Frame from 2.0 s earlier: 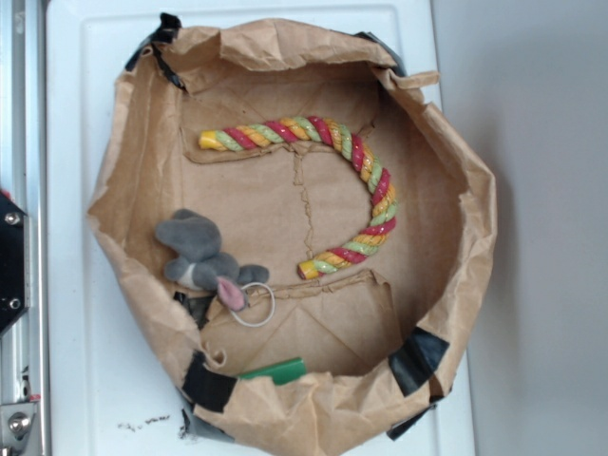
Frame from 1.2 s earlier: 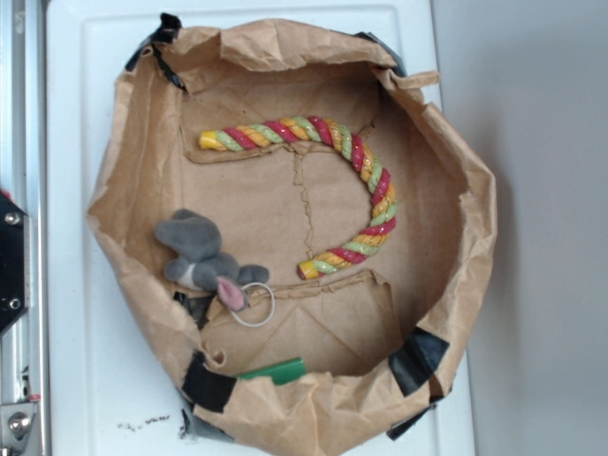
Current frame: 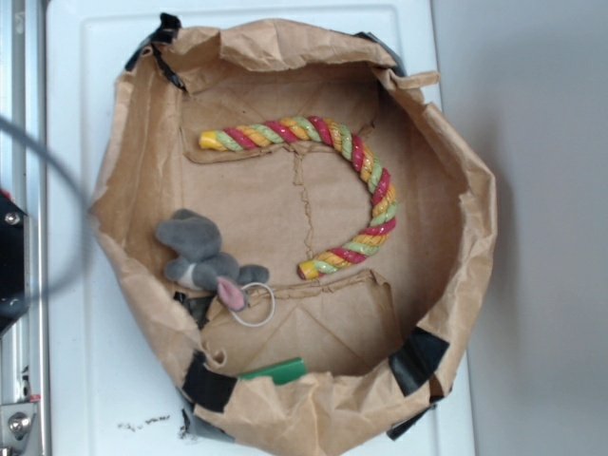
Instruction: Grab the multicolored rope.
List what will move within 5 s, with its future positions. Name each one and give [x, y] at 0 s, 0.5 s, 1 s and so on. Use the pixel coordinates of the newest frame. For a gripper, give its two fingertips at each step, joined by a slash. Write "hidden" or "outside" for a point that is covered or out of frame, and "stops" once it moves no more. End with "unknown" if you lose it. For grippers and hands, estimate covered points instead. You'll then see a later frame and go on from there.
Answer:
multicolored twisted rope: [323, 184] [323, 184] [323, 184] [323, 184] [323, 184] [323, 184] [323, 184] [324, 184] [323, 184] [318, 177] [314, 172]
robot's right gripper: outside [179, 176]/[172, 292] [303, 197]/[291, 295] [306, 197]/[294, 294] [319, 157]/[331, 234] [276, 191]/[304, 264] [298, 218]/[331, 289] [316, 217]/[354, 286] [326, 215]/[358, 272] [325, 225]/[344, 260] [323, 228]/[335, 251]

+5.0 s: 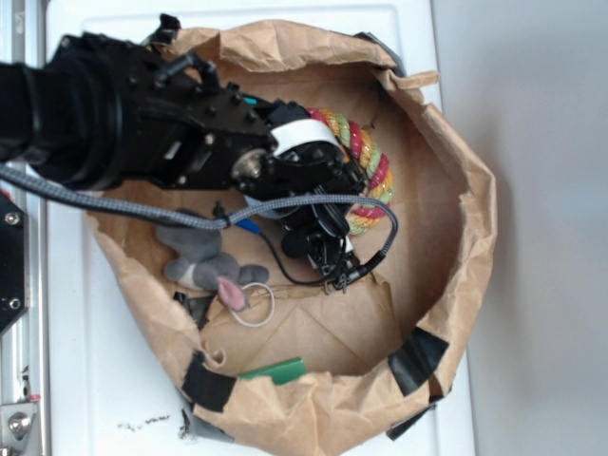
robot's right gripper: [323, 228]/[335, 251] [318, 228]/[329, 249] [324, 230]/[336, 253] [357, 230]/[376, 266] [362, 217]/[398, 283] [373, 211]/[409, 281] [353, 203]/[395, 269] [323, 190]/[366, 255] [321, 188]/[363, 253] [325, 194]/[365, 260] [340, 205]/[367, 248]

